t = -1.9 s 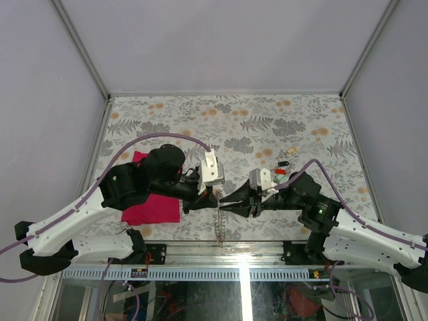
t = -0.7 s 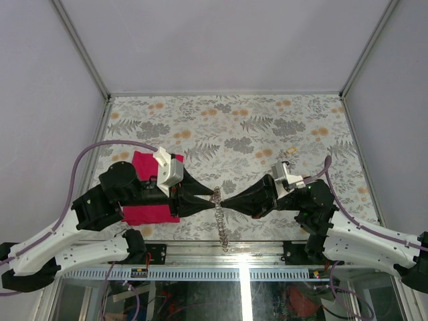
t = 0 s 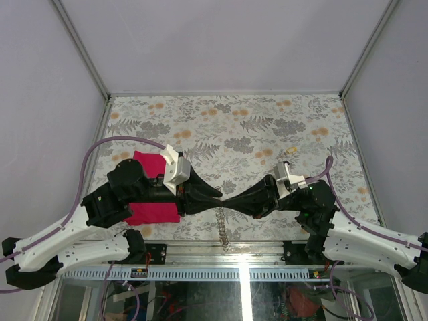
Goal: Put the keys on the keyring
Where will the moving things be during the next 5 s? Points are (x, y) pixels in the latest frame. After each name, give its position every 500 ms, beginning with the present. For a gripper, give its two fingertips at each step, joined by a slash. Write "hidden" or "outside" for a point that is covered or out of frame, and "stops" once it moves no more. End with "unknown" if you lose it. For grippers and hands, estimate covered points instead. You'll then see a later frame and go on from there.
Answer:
large metal keyring with small rings: (221, 219) (222, 217) (223, 214) (223, 209) (224, 212) (225, 215) (223, 218) (220, 222) (221, 221) (221, 221) (224, 219)
robot's left gripper: (224, 196)/(224, 202) (225, 199)/(225, 199) (222, 196)/(222, 196) (221, 192)/(221, 193) (222, 197)/(222, 197) (223, 203)/(223, 203) (223, 205)/(223, 206) (222, 206)/(222, 206) (222, 206)/(222, 206) (221, 206)/(221, 206) (218, 199)/(218, 205)
robot's right gripper: (222, 202)/(222, 202) (223, 201)/(223, 201) (234, 202)/(235, 194) (239, 192)/(242, 185) (231, 202)/(233, 190) (223, 206)/(224, 197) (222, 205)/(222, 201) (221, 207)/(221, 199) (221, 208)/(221, 199) (221, 205)/(221, 205) (220, 206)/(220, 206)

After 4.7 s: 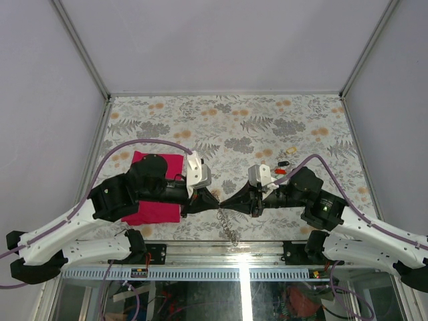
large metal keyring with small rings: (225, 219) (224, 219) (222, 219) (223, 219) (222, 217) (222, 211) (221, 205) (220, 198) stops
robot's left gripper: (220, 205)/(221, 206) (217, 199)/(218, 206) (220, 198)/(220, 207) (221, 201)/(222, 205) (221, 203)/(222, 203) (219, 195)/(219, 195) (210, 185)/(211, 185) (212, 180)/(212, 180) (215, 182)/(215, 182) stops
robot's right gripper: (220, 205)/(220, 205) (221, 205)/(221, 205) (223, 203)/(223, 203) (223, 202)/(223, 202) (222, 201)/(222, 201) (228, 200)/(230, 186) (239, 174)/(249, 166) (269, 158)/(280, 158) (280, 165)/(286, 165) (278, 169)/(283, 169) (277, 165)/(280, 165)

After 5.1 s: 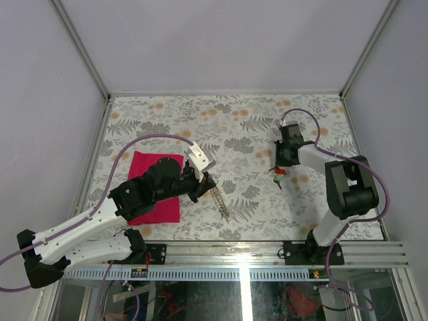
large metal keyring with small rings: (218, 198) (219, 195) (218, 195) (221, 187) (222, 184) (221, 185) (219, 187) (219, 187) (223, 186) (222, 186) (218, 189)
key with black tag: hidden hidden (265, 159) (248, 173) (234, 180) (226, 178) (223, 174) (223, 172) (220, 174) (219, 176) (219, 178)
robot's left gripper: (216, 183)/(216, 183) (216, 183)/(216, 183) (212, 180)/(212, 180) (212, 170)/(212, 170) (217, 168)/(217, 169) (218, 168)/(218, 168) (218, 170)/(219, 170) (217, 171)/(218, 171) stops
robot's right gripper: (278, 164)/(280, 164) (280, 162)/(280, 162) (269, 154)/(269, 154) (247, 174)/(247, 174) (236, 176)/(236, 176) (226, 171)/(226, 171) (221, 169)/(221, 169) (221, 165)/(221, 165) (221, 168)/(221, 168) (220, 169)/(220, 169) (221, 173)/(221, 173)

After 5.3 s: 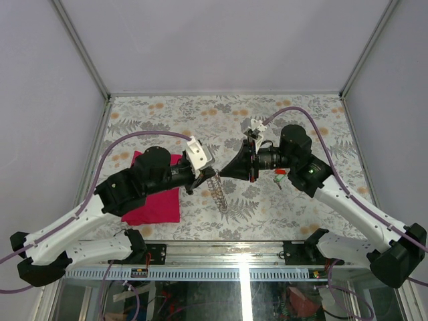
large metal keyring with small rings: (217, 191) (219, 190) (217, 190) (216, 190) (217, 190) (219, 189) (216, 192) (222, 199) (225, 203) stops
key with black tag: (219, 179) (219, 178) (219, 178) (218, 177) (218, 177) (218, 178) (217, 181) (224, 189) (227, 192) stops
robot's left gripper: (216, 173)/(216, 173) (217, 173)/(217, 173) (217, 173)/(217, 173) (216, 173)/(216, 173) (216, 173)/(216, 173) (215, 173)/(215, 173) (214, 177)/(214, 177) (221, 186)/(221, 187) (225, 188)/(225, 188) stops
robot's right gripper: (220, 174)/(220, 174) (219, 173)/(219, 173) (219, 172)/(219, 172) (219, 171)/(219, 171) (219, 170)/(219, 170) (219, 171)/(220, 170) (226, 178)/(228, 167) (229, 186)/(228, 174) (229, 191)/(227, 180) (227, 189)/(226, 182) (226, 186)/(226, 186)

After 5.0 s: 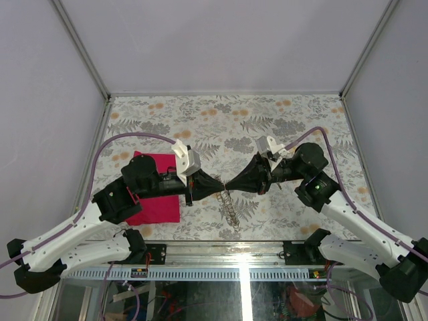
large metal keyring with small rings: (227, 203) (232, 195) (234, 202) (234, 207) (235, 210) (236, 212) (237, 213) (232, 210) stops
key with black tag: (227, 193) (238, 189) (240, 193) (240, 198) (240, 200) (241, 202) (240, 204) (237, 202) (237, 203) (237, 204) (236, 201)
robot's left gripper: (226, 187)/(226, 188) (224, 179)/(227, 188) (229, 181)/(231, 190) (232, 187)/(233, 196) (236, 193)/(236, 199) (238, 195)/(238, 196) (238, 195)/(238, 195) (235, 191)/(235, 191) (234, 189)/(235, 195) (234, 190)/(235, 194) (234, 193)/(234, 193)
robot's right gripper: (226, 186)/(226, 186) (236, 182)/(236, 182) (245, 188)/(245, 188) (242, 193)/(242, 193) (239, 196)/(239, 196) (238, 197)/(238, 197) (239, 197)/(239, 197) (236, 193)/(236, 193) (236, 196)/(236, 196) stops

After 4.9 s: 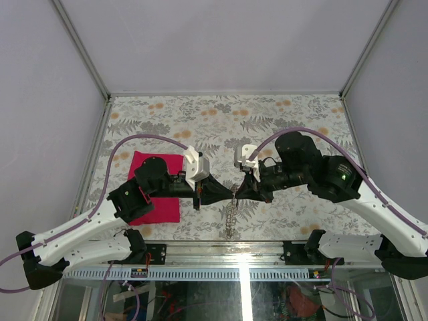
large metal keyring with small rings: (231, 211) (230, 203) (228, 203) (228, 202) (229, 201) (228, 202) (227, 201) (227, 204) (226, 208) stops
key with black tag: (237, 203) (233, 194) (232, 194) (231, 192) (231, 191) (232, 192) (230, 193) (231, 197) stops
robot's left gripper: (234, 194)/(234, 194) (231, 186)/(232, 187) (229, 186)/(229, 186) (228, 186)/(228, 186) (228, 185)/(228, 185) (228, 185)/(228, 185) (228, 185)/(228, 185) (228, 188)/(228, 188) (229, 191)/(229, 191) stops
robot's right gripper: (236, 196)/(236, 196) (237, 190)/(239, 181) (233, 183)/(238, 176) (232, 184)/(235, 179) (233, 184)/(233, 184) (234, 185)/(234, 185) (232, 186)/(233, 185) (242, 188)/(245, 179) (231, 194)/(232, 188) (229, 194)/(230, 191) (233, 193)/(233, 193)

